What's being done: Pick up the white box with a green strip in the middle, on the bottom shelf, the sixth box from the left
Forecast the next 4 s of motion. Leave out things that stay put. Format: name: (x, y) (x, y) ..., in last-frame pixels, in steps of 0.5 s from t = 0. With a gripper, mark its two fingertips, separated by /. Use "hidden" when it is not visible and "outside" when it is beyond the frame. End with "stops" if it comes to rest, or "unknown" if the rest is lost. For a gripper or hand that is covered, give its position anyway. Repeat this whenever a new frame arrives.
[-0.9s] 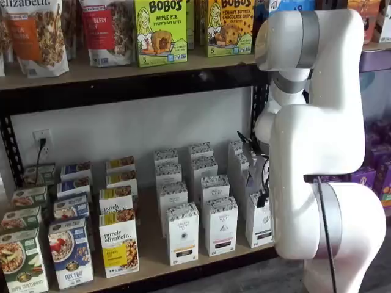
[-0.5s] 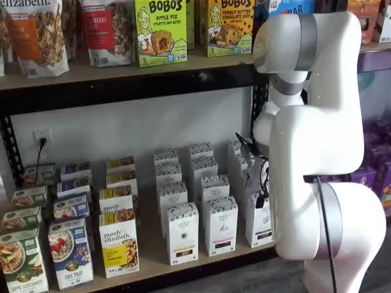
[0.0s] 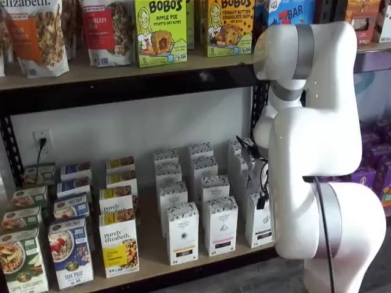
robot gripper: (260, 209)/(287, 203) (260, 210)/(287, 204) (263, 215)/(288, 209) (265, 219)/(289, 213) (263, 219)/(286, 214) (262, 218)/(281, 213) (261, 220)/(280, 216) (260, 221)/(280, 217) (261, 214)/(282, 210)

